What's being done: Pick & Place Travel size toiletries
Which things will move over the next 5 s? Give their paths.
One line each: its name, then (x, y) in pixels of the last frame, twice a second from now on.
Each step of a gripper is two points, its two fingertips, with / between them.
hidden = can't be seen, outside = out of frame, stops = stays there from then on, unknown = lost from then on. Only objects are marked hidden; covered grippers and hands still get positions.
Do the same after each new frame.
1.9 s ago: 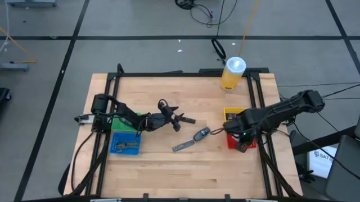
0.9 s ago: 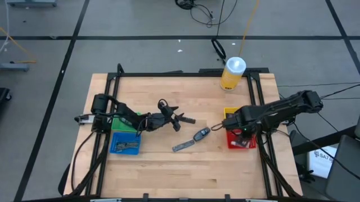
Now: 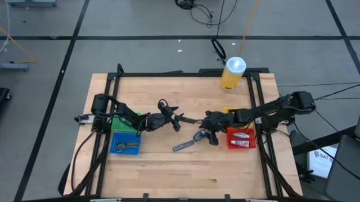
dark grey toiletry bottle: (201, 134) (201, 136) (193, 127) (184, 118) (182, 116) (182, 117) (182, 116) (180, 114) hidden hidden hidden
robot's left gripper: (180, 107)/(184, 113) (181, 107)/(185, 114) (190, 106)/(192, 115) (172, 100)/(173, 110) (181, 111)/(180, 121) (185, 107)/(184, 122) (185, 106)/(185, 120) (185, 110)/(185, 118) (172, 106)/(173, 114) (134, 119)/(137, 125) (130, 120)/(132, 129)
robot's right gripper: (199, 136)/(198, 128) (204, 140)/(201, 130) (196, 135)/(195, 129) (181, 116)/(183, 108) (182, 119)/(183, 110) (182, 120)/(183, 111) (182, 119)/(183, 110) (181, 119)/(183, 109) (180, 116)/(183, 102) stops

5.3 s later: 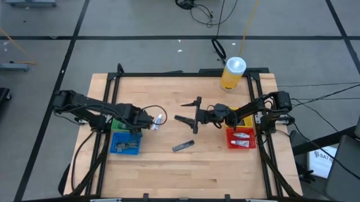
white toothpaste tube: (157, 122) (157, 122) (157, 122) (157, 122) (157, 123) (161, 119) (170, 110) (181, 102) (189, 94) (189, 88) (190, 90)
robot's left gripper: (133, 119)/(136, 128) (162, 107)/(168, 113) (160, 110)/(165, 113) (158, 117)/(167, 121) (160, 120)/(166, 123) (163, 117)/(165, 119) (174, 109)/(175, 110) (187, 98)/(188, 100) (194, 91)/(194, 93) (192, 85)/(193, 87) (194, 89)/(194, 90)
robot's right gripper: (180, 118)/(182, 105) (182, 122)/(180, 109) (182, 122)/(181, 109) (182, 122)/(181, 109) (182, 122)/(181, 109) (182, 122)/(181, 109) (187, 109)/(190, 99) (197, 112)/(199, 103) (195, 105)/(200, 96) (185, 97)/(191, 89) (187, 91)/(193, 85)

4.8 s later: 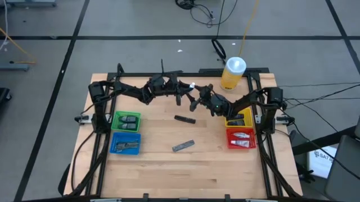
white toothpaste tube: (189, 89) (191, 91) (199, 98) (227, 120) (236, 133) (238, 137) stops
robot's left gripper: (193, 87)/(193, 89) (194, 88)/(194, 90) (188, 84)/(190, 93) (189, 92)/(192, 100) (191, 97)/(194, 105) (190, 97)/(193, 105) (190, 97)/(193, 105) (174, 102)/(177, 110) (181, 117)/(181, 117) (183, 123)/(183, 123) (179, 115)/(179, 115)
robot's right gripper: (186, 92)/(193, 85) (187, 92)/(190, 89) (194, 98)/(194, 98) (232, 128)/(232, 127) (245, 142)/(245, 142) (247, 145)/(248, 143) (227, 128)/(229, 125) (194, 115)/(194, 110) (190, 123)/(191, 115) (191, 131)/(191, 125) (191, 129)/(192, 124)

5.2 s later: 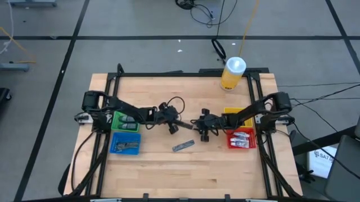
black folding comb: (183, 125) (183, 125) (184, 127) (184, 128) (184, 129) (185, 129) (187, 128) (188, 128) (190, 129) stops
robot's left gripper: (179, 116)/(179, 116) (177, 119)/(177, 119) (178, 125)/(178, 125) (179, 128)/(179, 128) (182, 127)/(182, 127) (183, 127)/(183, 128) (184, 128)/(184, 128) (184, 129)/(184, 129) (189, 126)/(189, 126) (188, 125)/(188, 126) (191, 125)/(191, 125)
robot's right gripper: (192, 128)/(193, 122) (191, 136)/(190, 132) (188, 128)/(188, 128) (188, 128)/(188, 127) (188, 128)/(188, 127) (188, 128)/(188, 127) (188, 128)/(188, 128) (192, 125)/(192, 122) (195, 127)/(196, 119) stops

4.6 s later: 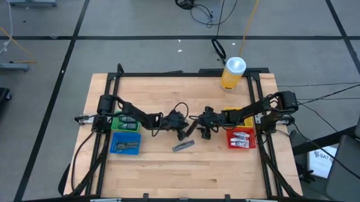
robot's left gripper: (188, 124)/(188, 124) (191, 125)/(191, 125) (193, 124)/(193, 124) (193, 127)/(193, 127) (191, 127)/(191, 127) (191, 131)/(191, 131) (193, 132)/(193, 132) (191, 126)/(191, 126) (191, 126)/(191, 126) (192, 128)/(192, 129) (192, 130)/(192, 130)
robot's right gripper: (195, 127)/(196, 120) (195, 127)/(196, 120) (195, 127)/(196, 120) (195, 128)/(196, 121) (199, 124)/(200, 116) (202, 123)/(203, 116) (202, 132)/(200, 126) (197, 132)/(195, 127) (200, 132)/(198, 126) (200, 131)/(197, 125) (197, 129)/(195, 123)

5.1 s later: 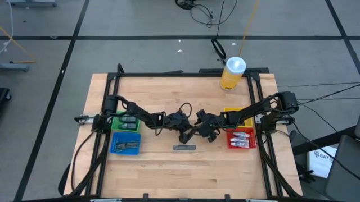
black folding comb: (190, 134) (190, 134) (190, 134) (190, 135) (191, 137) (191, 137) (191, 138) (191, 138) (190, 132) (189, 126) (188, 125)
robot's left gripper: (192, 130)/(192, 130) (192, 129)/(192, 129) (192, 129)/(192, 129) (193, 132)/(193, 132) (193, 132)/(193, 132) (191, 138)/(191, 138) (192, 142)/(192, 142) (192, 137)/(192, 138) (187, 133)/(187, 133) (185, 129)/(185, 129) (187, 128)/(187, 128)
robot's right gripper: (197, 129)/(195, 123) (195, 129)/(193, 123) (194, 129)/(192, 123) (194, 129)/(192, 123) (194, 133)/(193, 128) (196, 135)/(195, 129) (197, 138)/(197, 131) (196, 138)/(197, 132) (197, 140)/(197, 134) (193, 133)/(195, 127) (190, 131)/(192, 127)

